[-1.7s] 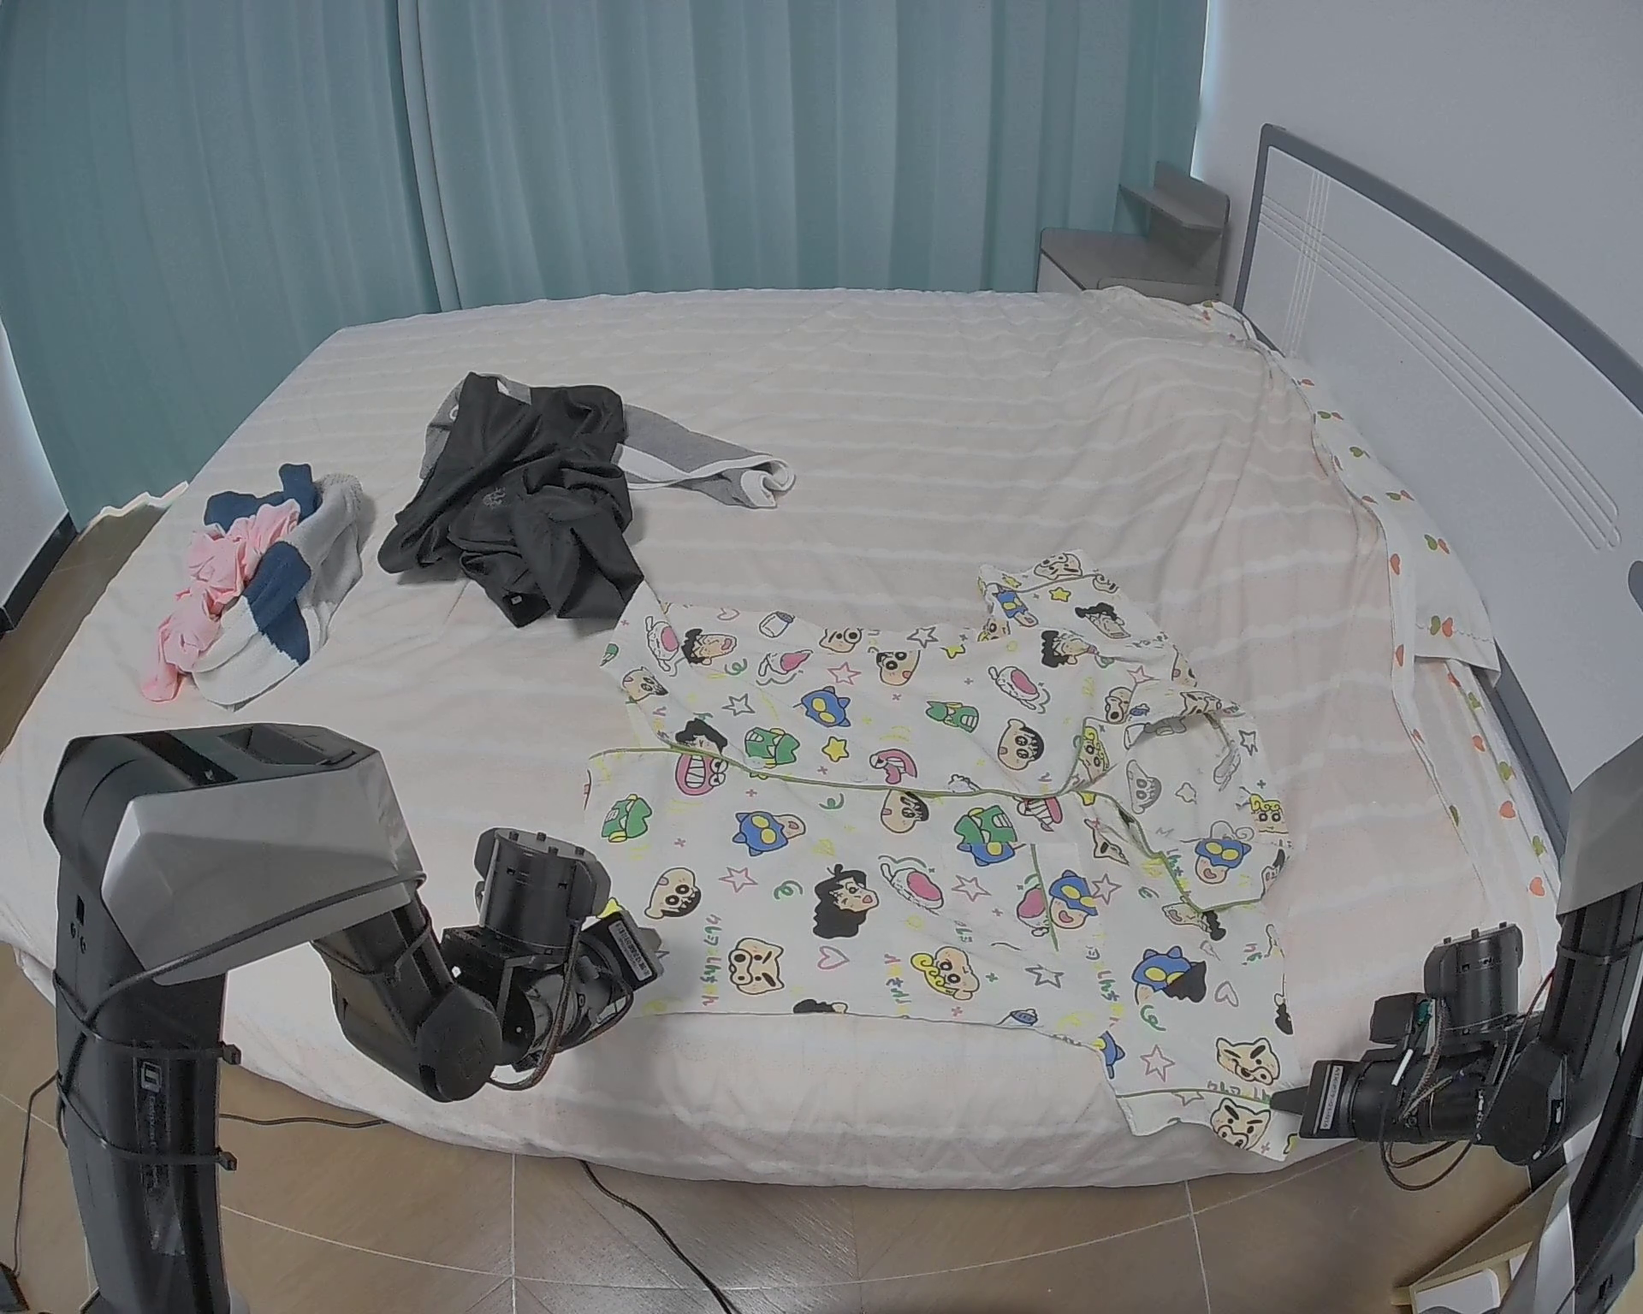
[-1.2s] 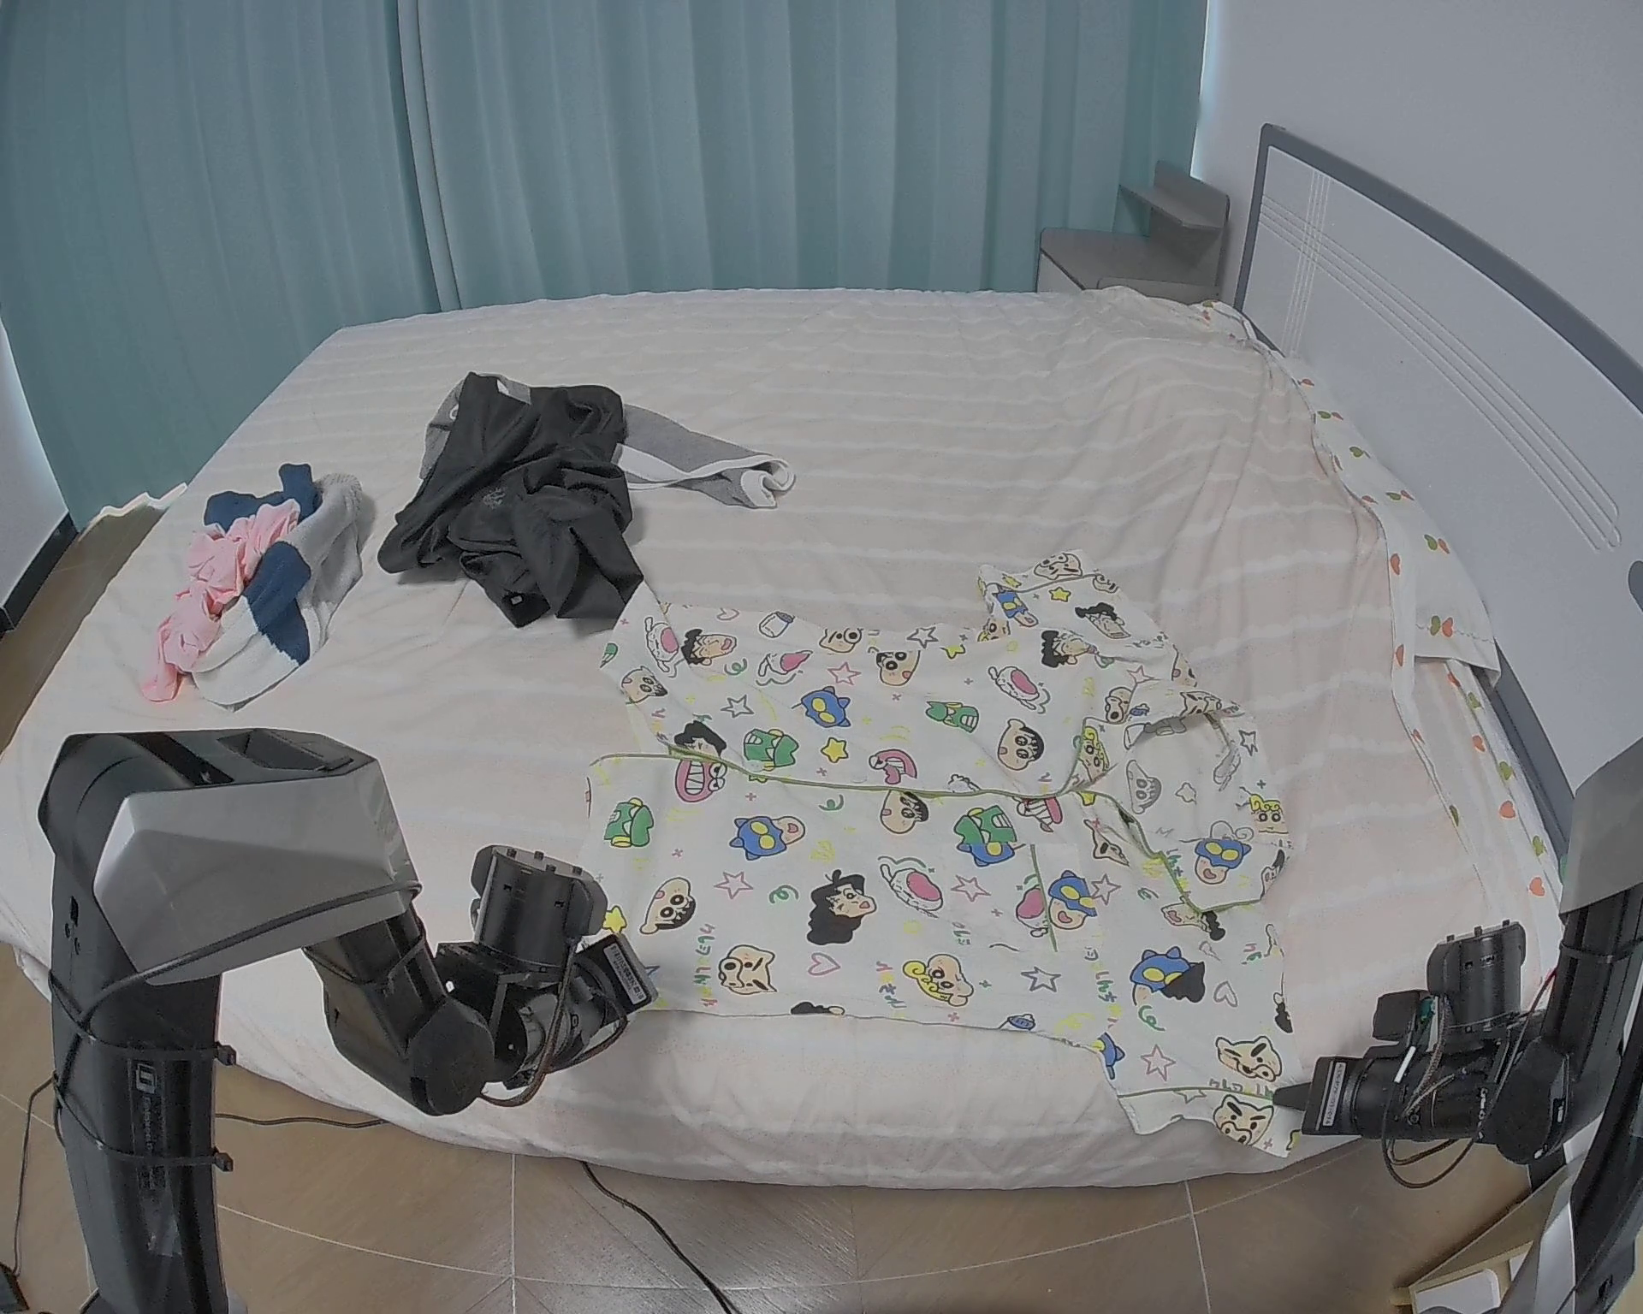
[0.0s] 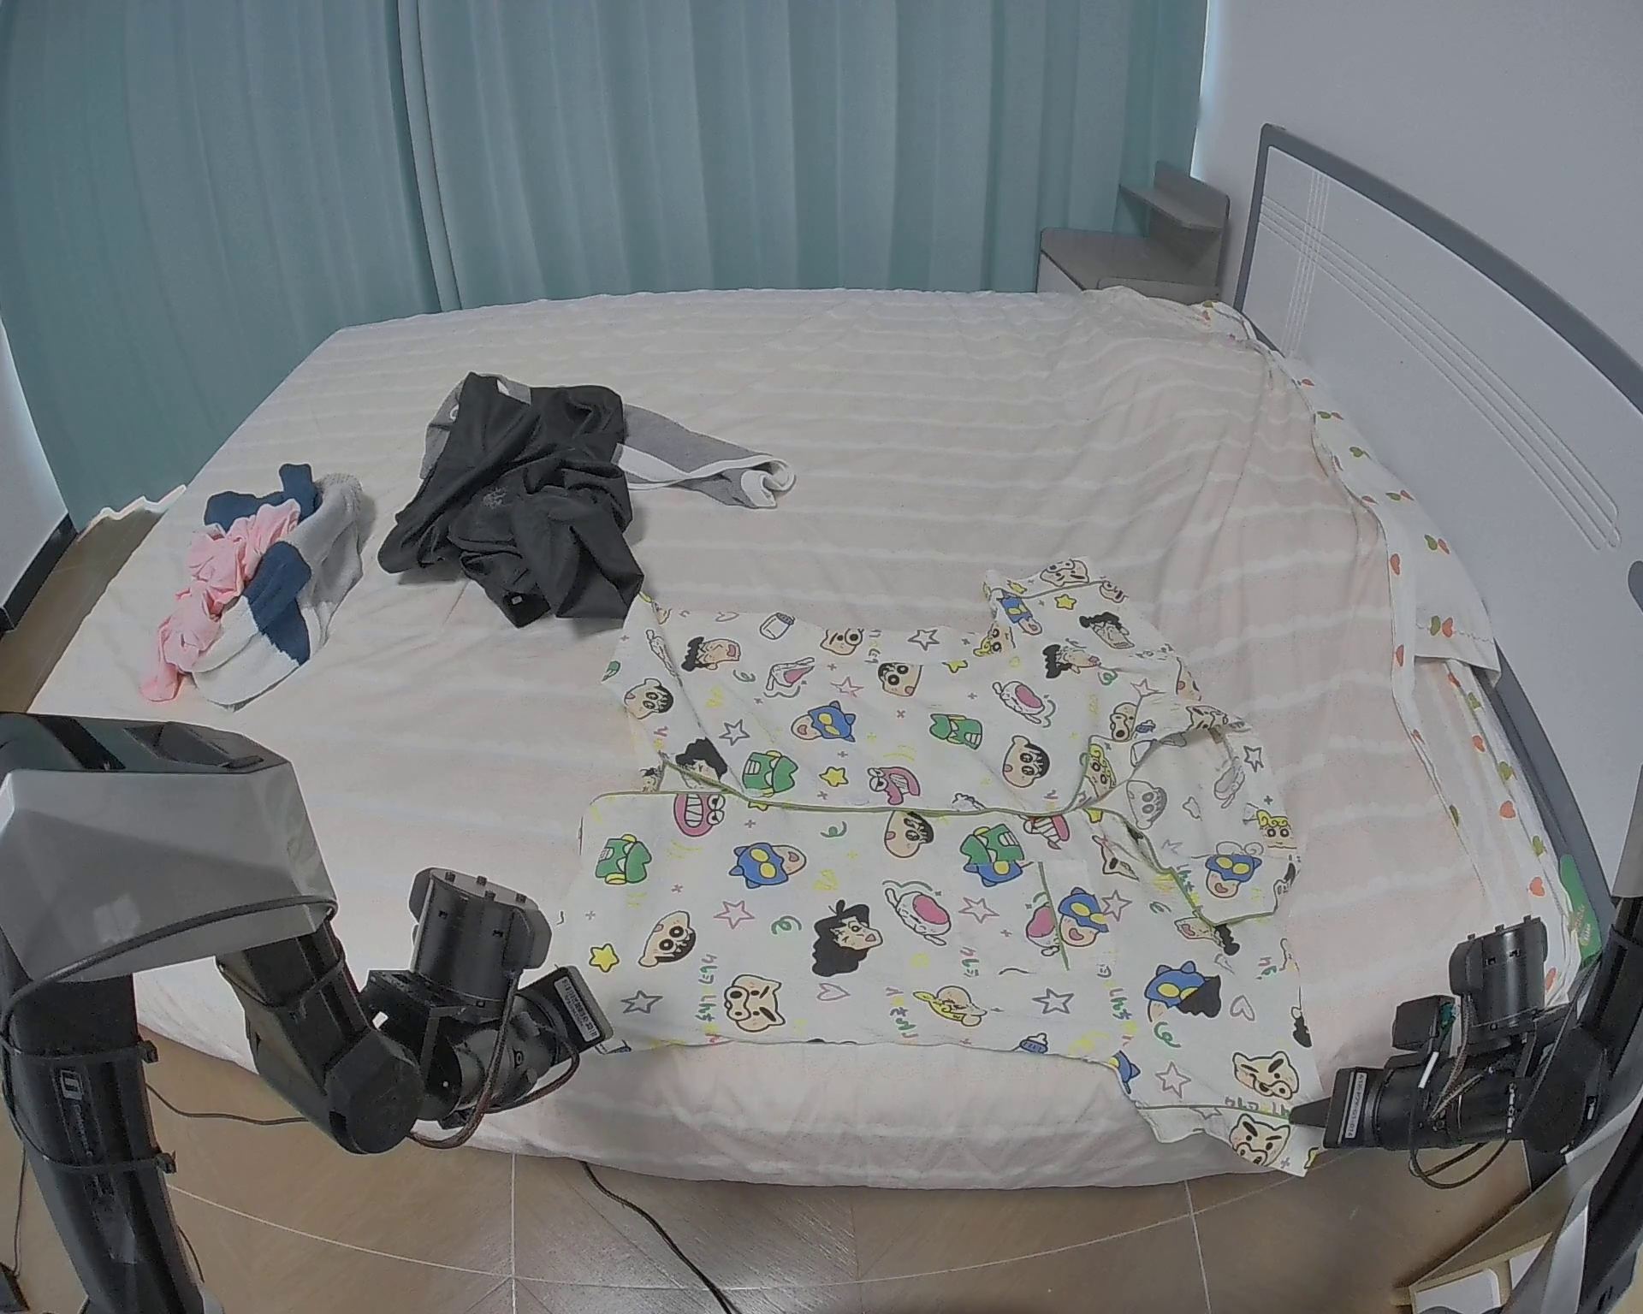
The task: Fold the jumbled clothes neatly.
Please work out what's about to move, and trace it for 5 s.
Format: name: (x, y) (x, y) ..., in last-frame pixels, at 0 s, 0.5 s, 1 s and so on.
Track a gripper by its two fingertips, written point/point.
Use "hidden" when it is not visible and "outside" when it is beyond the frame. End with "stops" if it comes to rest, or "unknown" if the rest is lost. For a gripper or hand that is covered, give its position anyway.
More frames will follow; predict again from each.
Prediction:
white cartoon-print pajama shirt: (950, 855) (950, 855) (950, 855) (950, 855) (952, 858) (954, 861) (955, 844) (955, 808) (952, 784) stops
robot's left gripper: (571, 1014)/(575, 1012) (563, 1026)/(611, 1000) (572, 1033)/(670, 979) (625, 1013)/(643, 1003) (608, 1035)/(612, 1032) (594, 1038)/(599, 1036) (596, 972)/(601, 969) (606, 845)/(610, 841) (617, 796)/(621, 792) (634, 793)/(638, 789) (621, 779)/(625, 775)
robot's right gripper: (1296, 1106)/(1300, 1107) (1294, 1095)/(1298, 1095) (1296, 1094)/(1299, 1094) (1297, 1093)/(1300, 1093) (1301, 1096)/(1305, 1096) (1305, 1118)/(1309, 1118) (1308, 1037)/(1311, 1038) (1299, 893)/(1302, 894) (1272, 791)/(1275, 792) (1253, 755)/(1256, 756) (1250, 732)/(1253, 733)

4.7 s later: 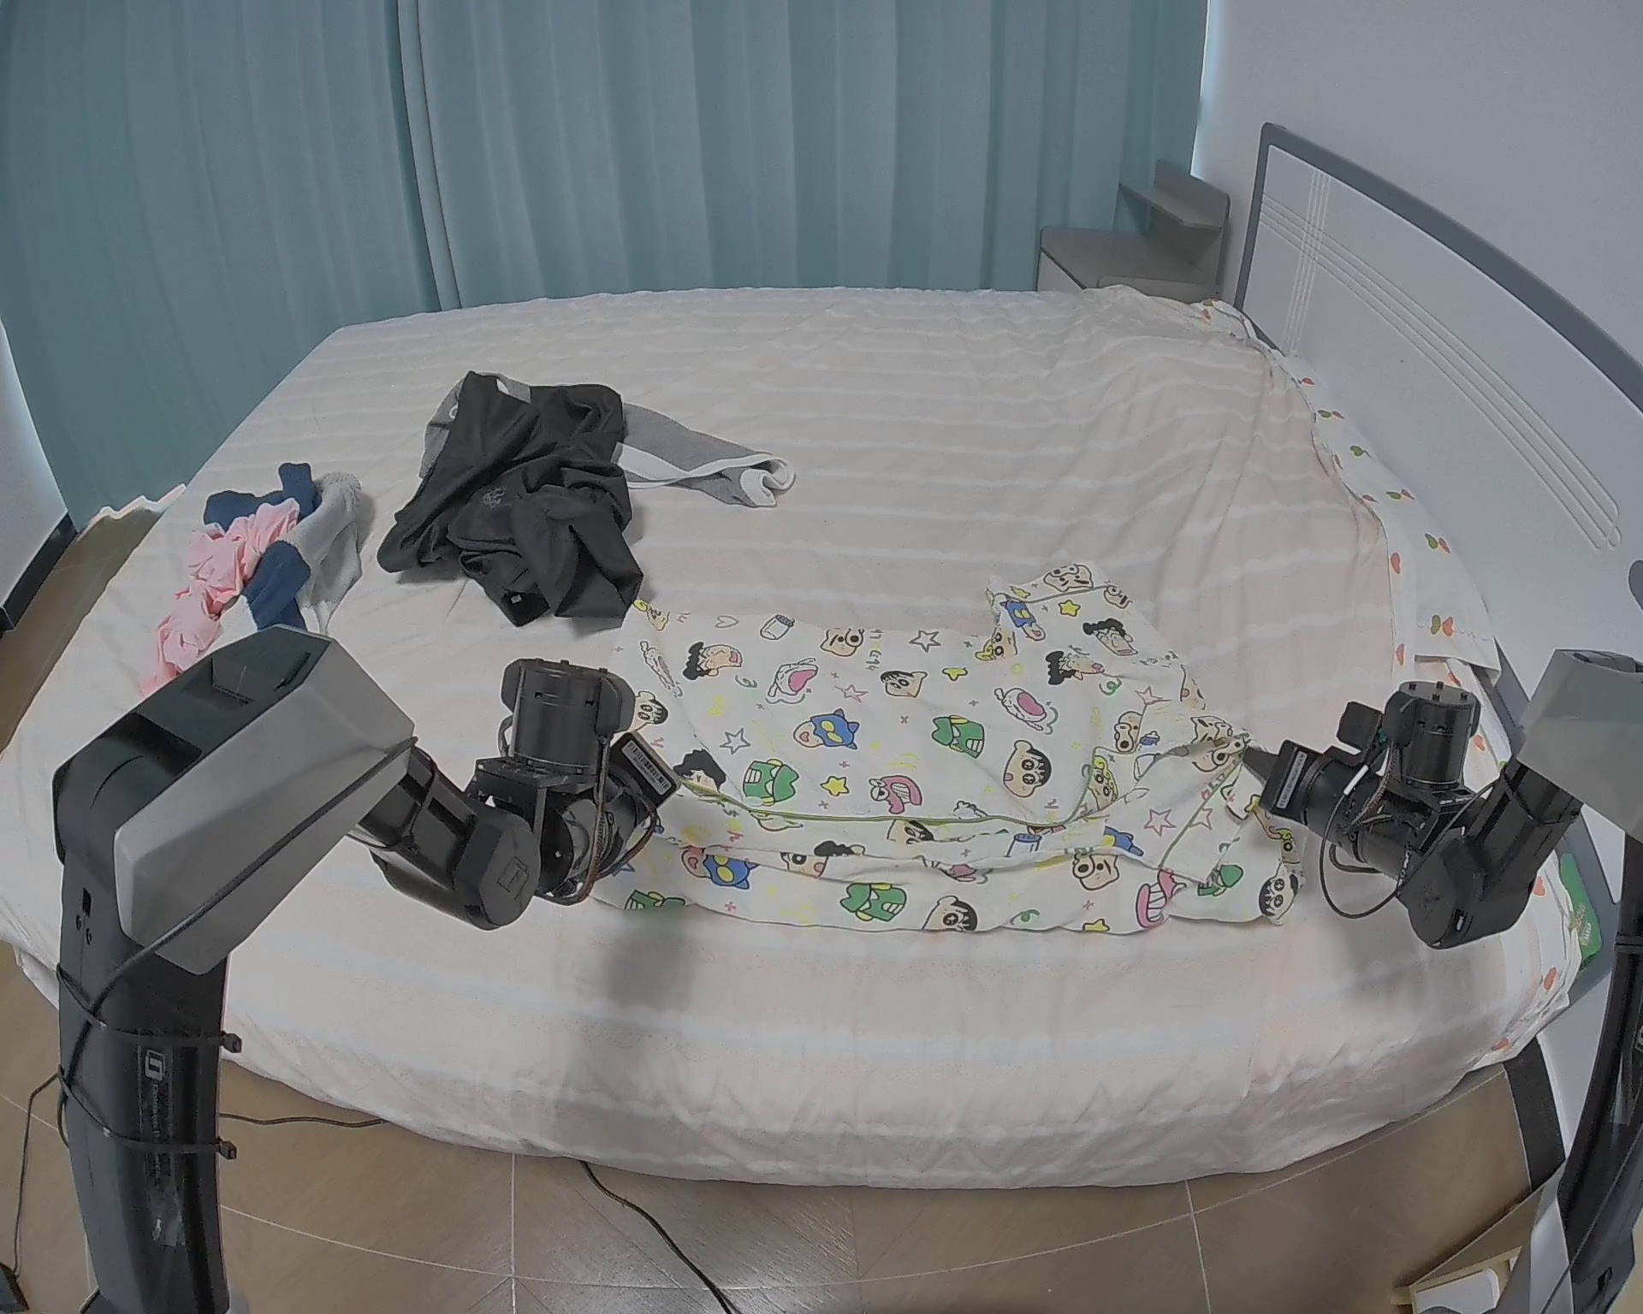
robot's left gripper: (629, 786)/(633, 782) (619, 788)/(630, 776) (547, 787)/(613, 699) (540, 845)/(612, 758) (498, 888)/(573, 792) (500, 907)/(556, 791) (524, 975)/(564, 866) (529, 1002)/(570, 897) stops
robot's right gripper: (1250, 742)/(1253, 743) (1251, 734)/(1254, 735) (1255, 730)/(1258, 731) (1255, 733)/(1258, 734) (1228, 719)/(1291, 751) (1265, 720)/(1316, 797) (1202, 754)/(1245, 853) (1150, 784)/(1196, 877) (1165, 795)/(1181, 830) (1174, 811)/(1176, 816) (1136, 823)/(1139, 828)

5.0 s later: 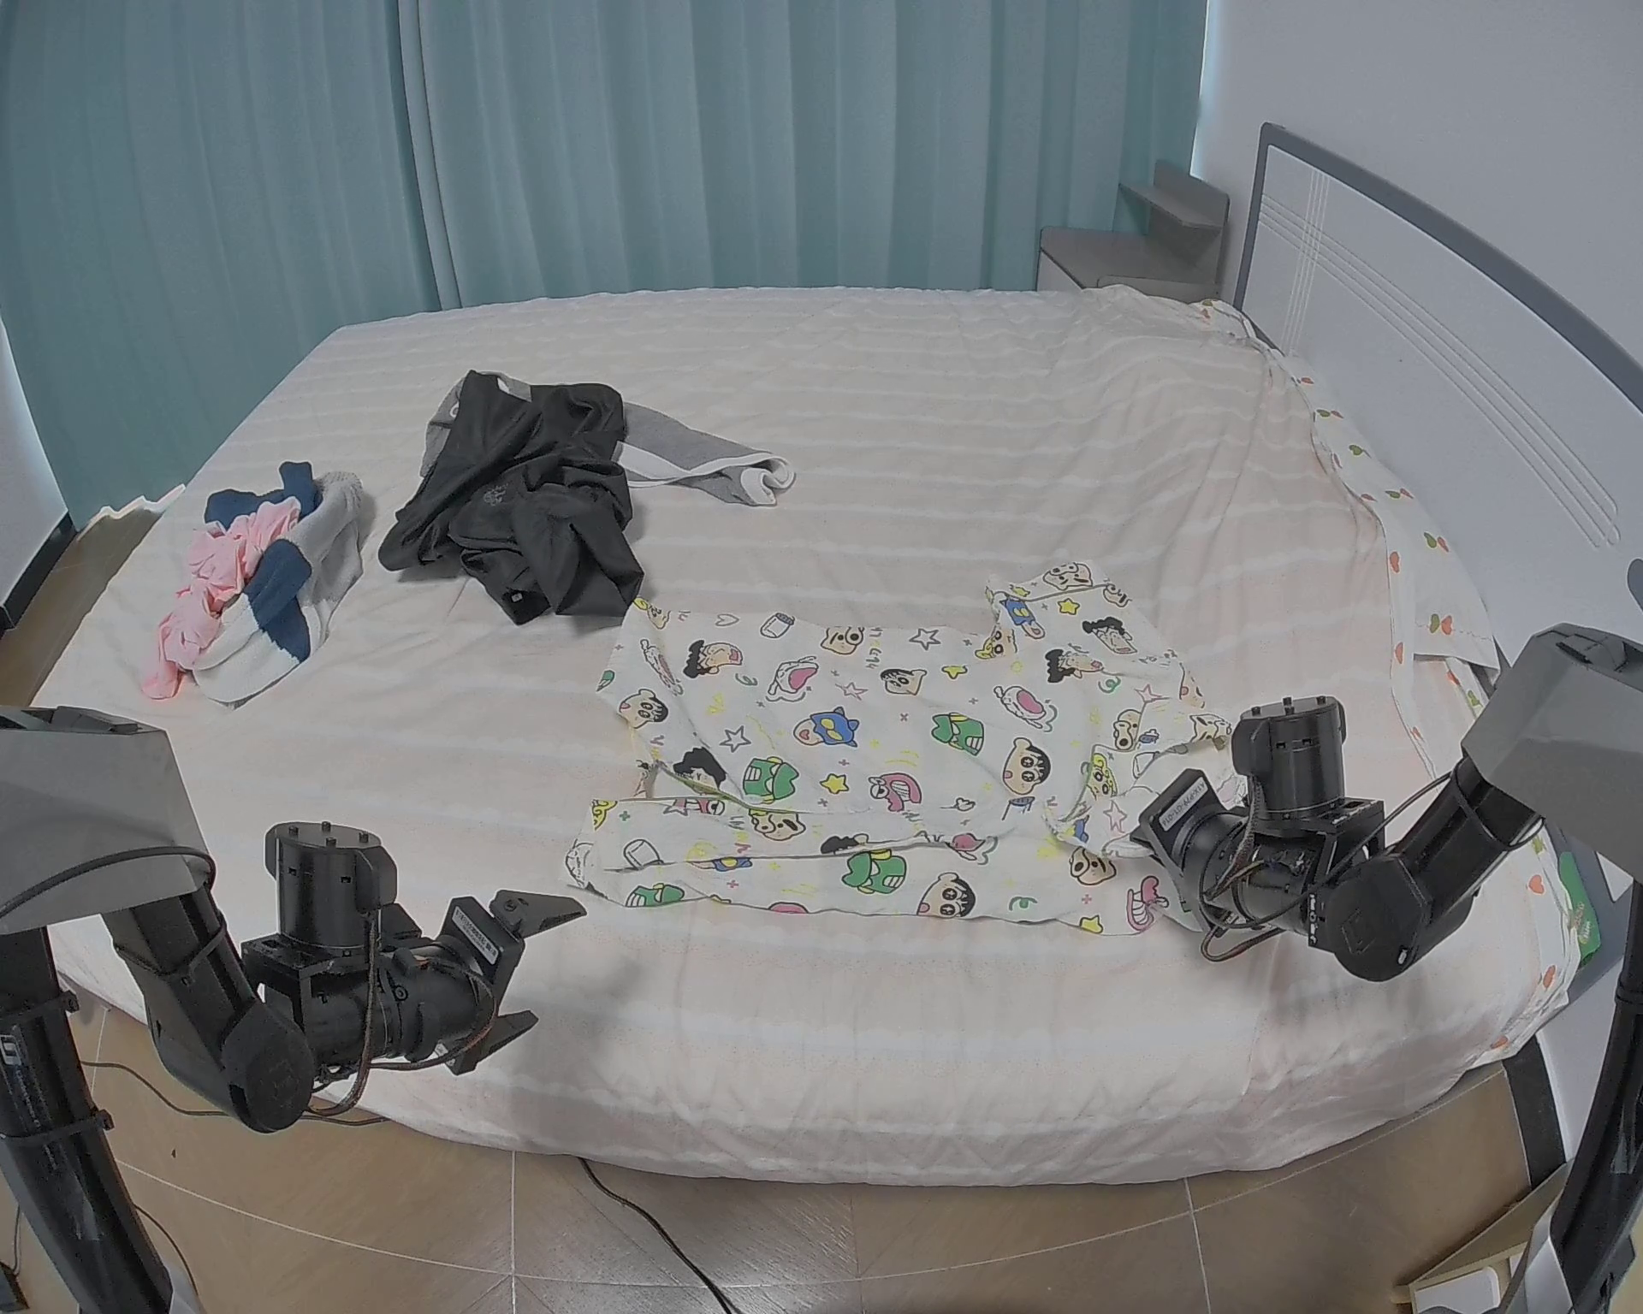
robot's right gripper: (1136, 823)/(1139, 828) (1113, 819)/(1151, 885) (1185, 760)/(1227, 861) (1174, 769)/(1215, 867) (1163, 763)/(1203, 856) (1190, 815)/(1192, 820) (1205, 777)/(1207, 782) (1221, 732)/(1223, 737) (1238, 825)/(1241, 830) (1231, 905)/(1234, 910) (1207, 866)/(1265, 950)

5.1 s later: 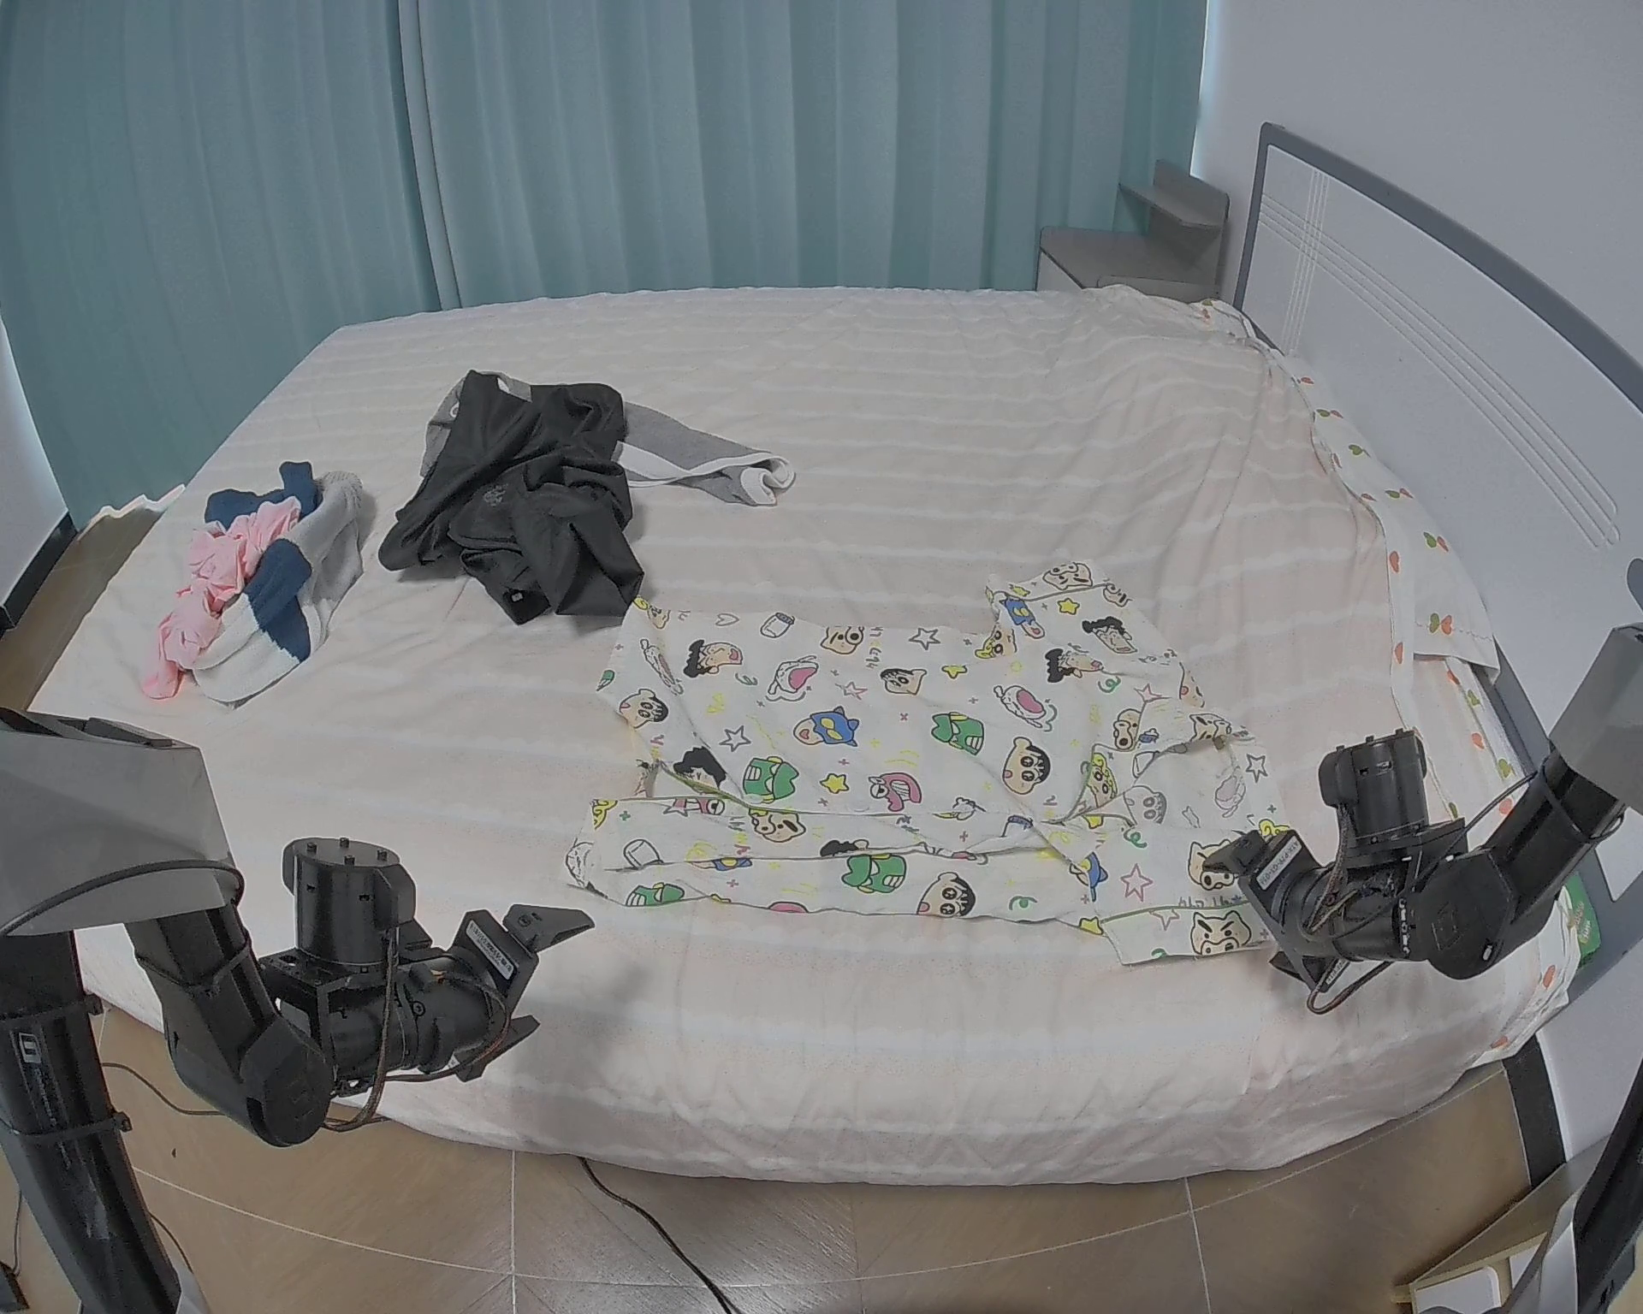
white cartoon-print pajama shirt: (945, 775) (945, 775) (945, 774) (945, 773) (945, 773) (946, 794) (952, 862) (956, 921) (957, 958) (958, 996) (958, 996)
robot's left gripper: (533, 1015)/(582, 919) (532, 1016)/(586, 923) (537, 1020)/(592, 930) (537, 1022)/(593, 932) (537, 1020)/(593, 930) (539, 996)/(591, 906) (545, 1002)/(599, 914) (536, 991)/(594, 906) (520, 929)/(594, 858) (517, 823)/(603, 753) (553, 833)/(638, 772)
robot's right gripper: (1209, 852)/(1272, 943) (1091, 824)/(1170, 910) (1020, 792)/(1099, 868) (1023, 742)/(1096, 814) (1033, 737)/(1107, 812) (1168, 769)/(1249, 841) (1245, 768)/(1322, 841) (1246, 796)/(1324, 866) (1238, 791)/(1318, 855) (1230, 809)/(1313, 865) (1232, 828)/(1315, 880)

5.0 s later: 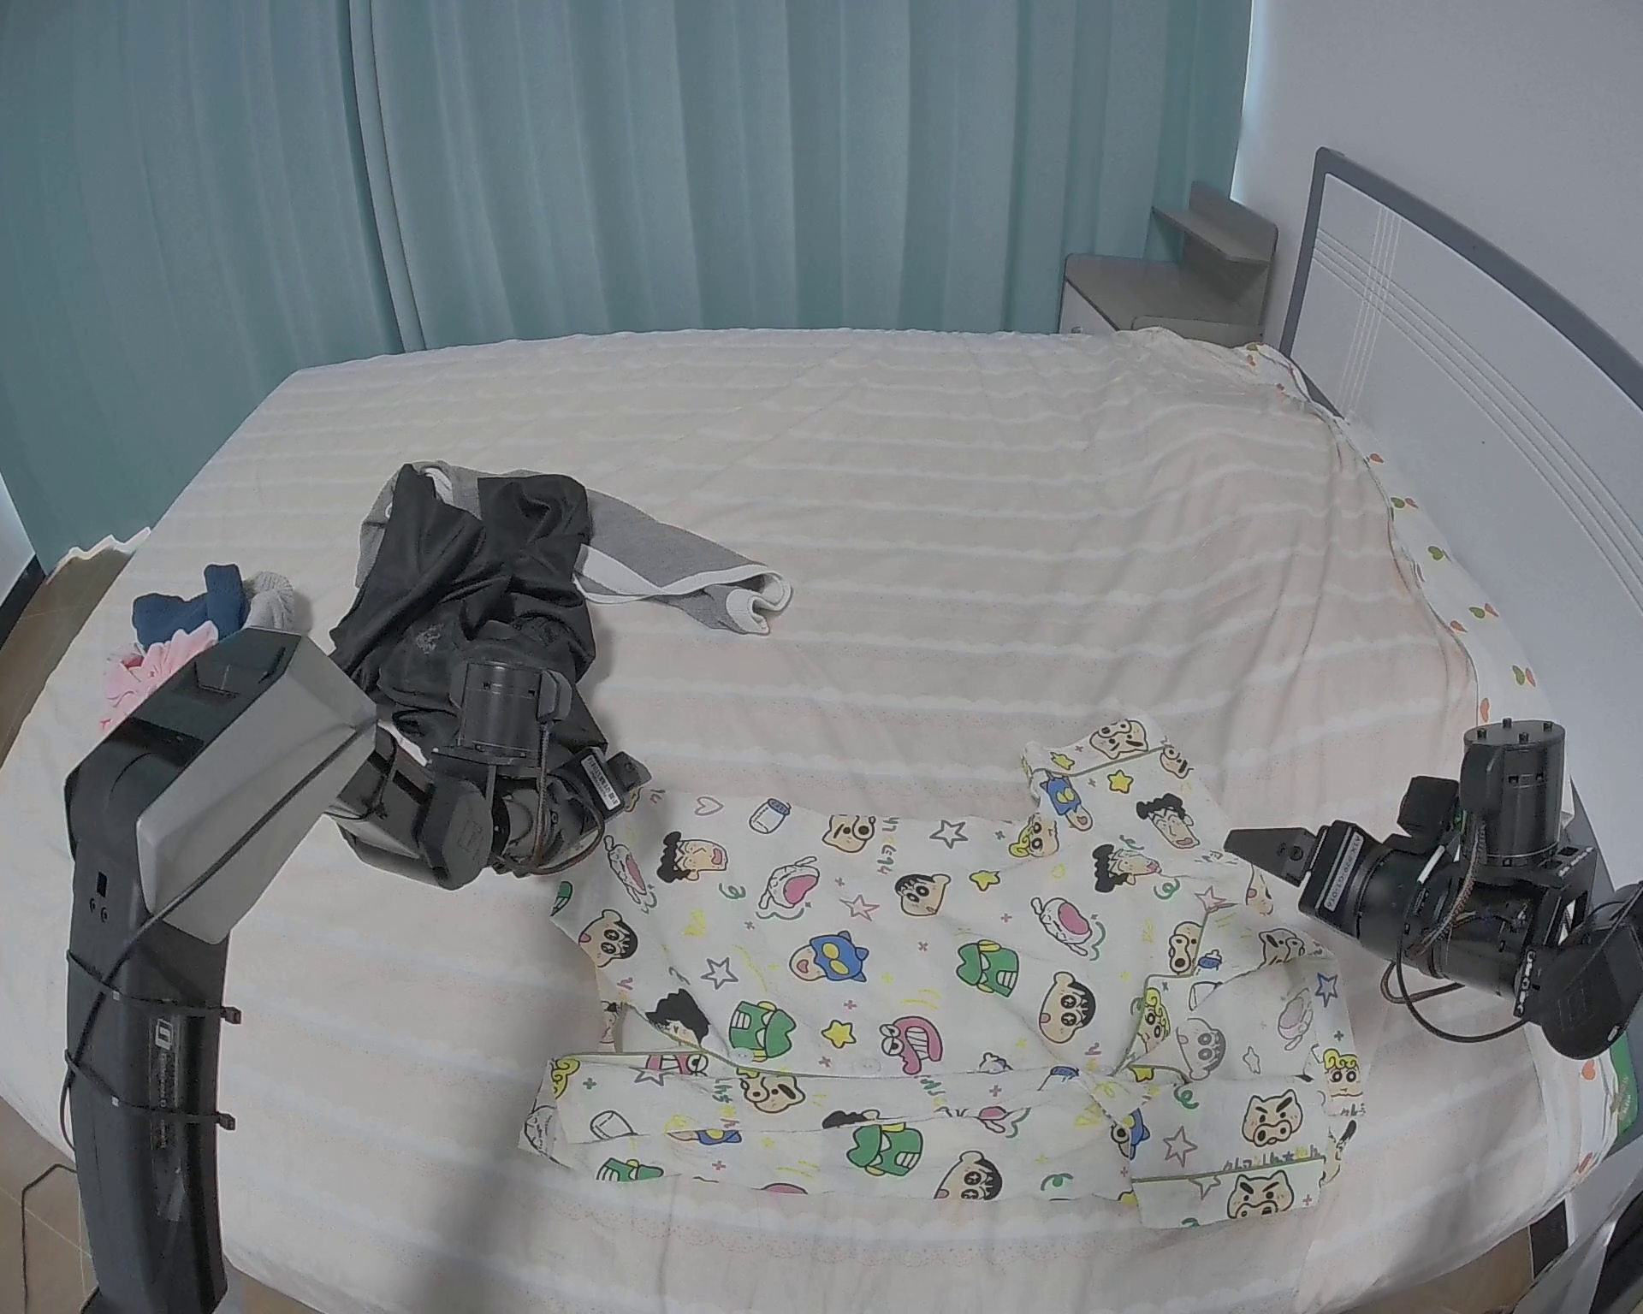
robot's left gripper: (553, 833)/(638, 772) (594, 807)/(641, 773) (610, 749)/(613, 746) (600, 719)/(604, 716) (600, 723)/(604, 720) (599, 727)/(603, 724) (598, 733)/(601, 731) (597, 735)/(601, 733) (598, 734)/(602, 732) (593, 722)/(598, 720) (589, 702)/(594, 700)
robot's right gripper: (1232, 828)/(1315, 880) (1228, 831)/(1309, 882) (1225, 761)/(1303, 804) (1202, 744)/(1282, 767) (1184, 772)/(1256, 791) (1169, 762)/(1242, 774) (1156, 774)/(1231, 779) (1136, 784)/(1210, 788) (1156, 796)/(1173, 799) (1190, 753)/(1193, 754) (1198, 716)/(1200, 718)

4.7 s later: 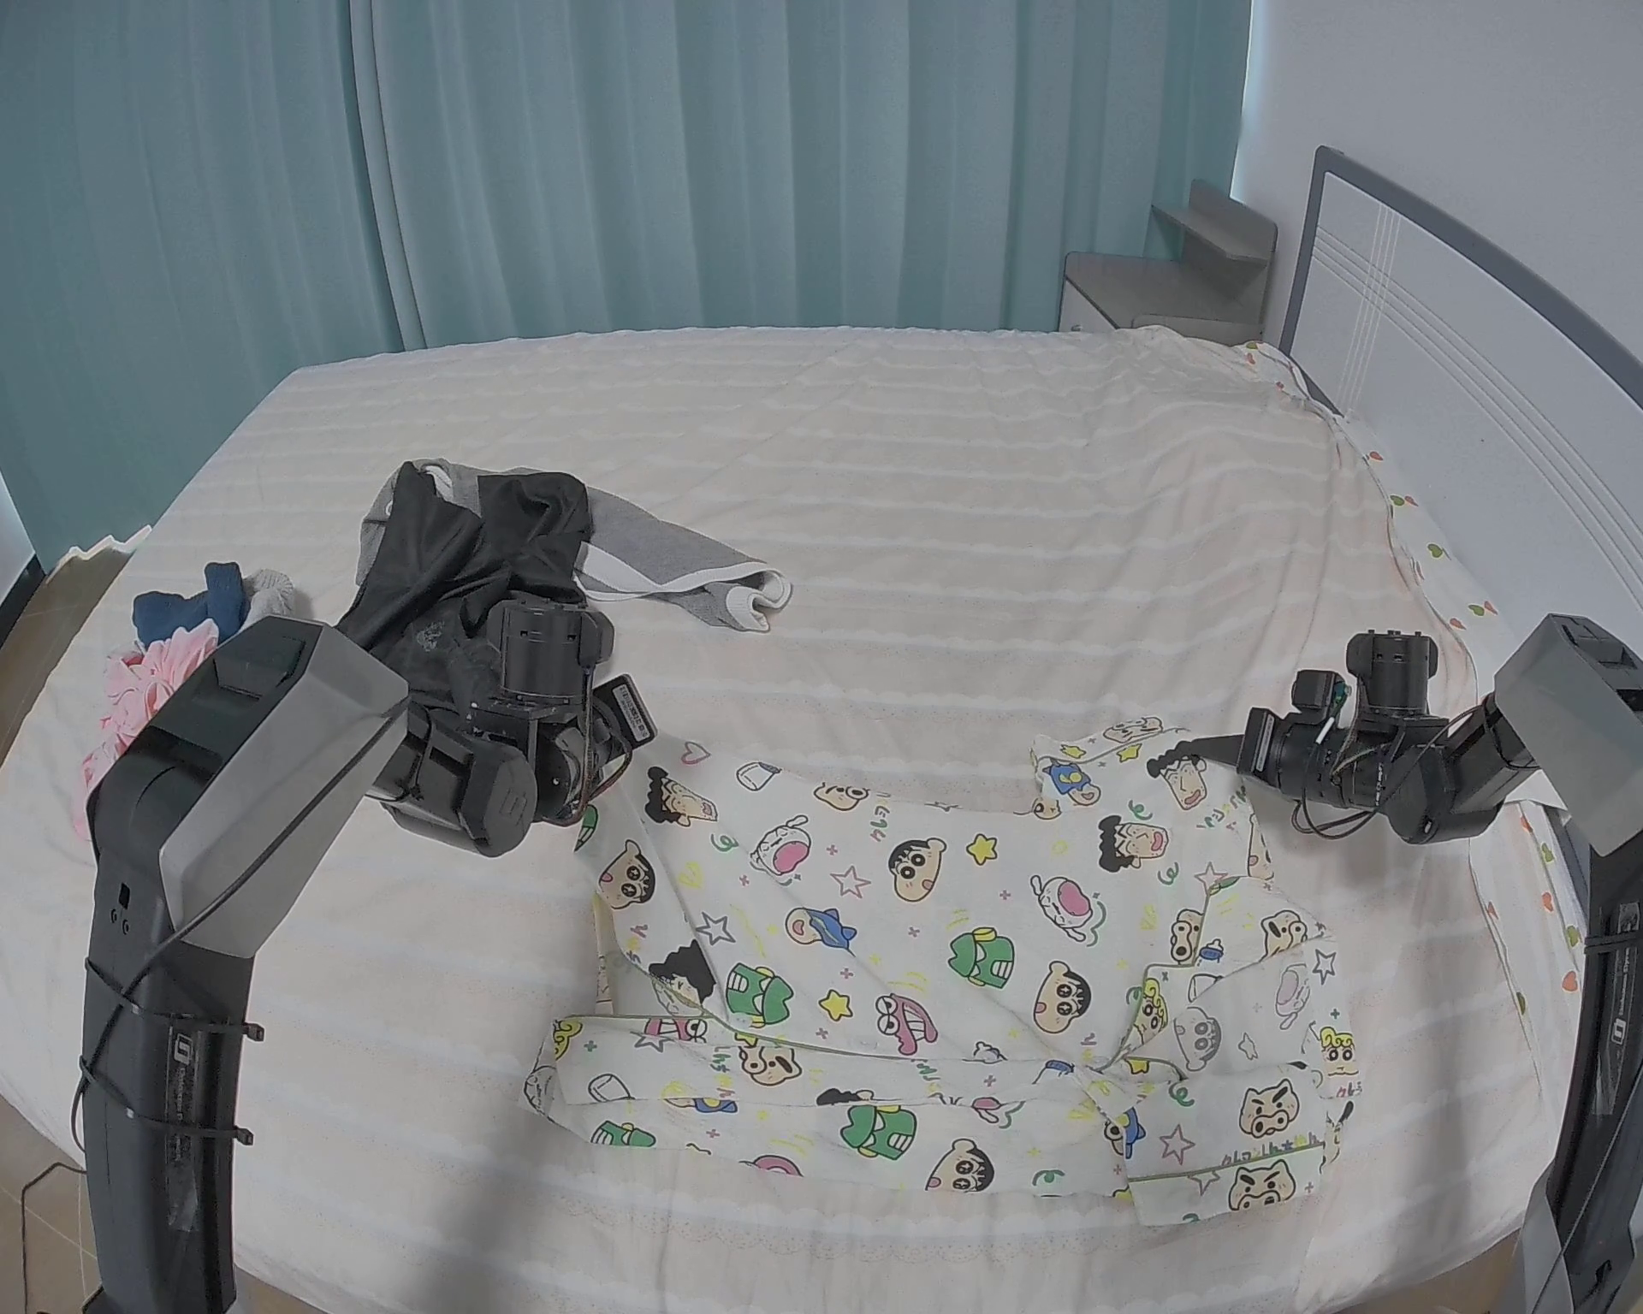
white cartoon-print pajama shirt: (958, 970) (955, 979) (953, 987) (950, 1011) (949, 1026) (948, 1041) stops
robot's left gripper: (592, 711)/(596, 709) (588, 705)/(592, 703) (581, 741)/(585, 739) (572, 793)/(577, 792) (587, 904)/(592, 903) (571, 955)/(576, 954) (562, 990)/(567, 989) (557, 1040)/(562, 1040) (559, 1045)/(564, 1044) (559, 1043)/(574, 1041) (511, 1033)/(618, 1017)
robot's right gripper: (1194, 732)/(1196, 734) (1204, 722)/(1207, 723) (1242, 763)/(1244, 765) (1273, 851)/(1275, 851) (1279, 964)/(1282, 963) (1297, 995)/(1299, 994) (1301, 1034)/(1304, 1033) (1303, 1061)/(1305, 1060) (1312, 997)/(1325, 990) (1251, 965)/(1300, 944) (1222, 948)/(1276, 925)

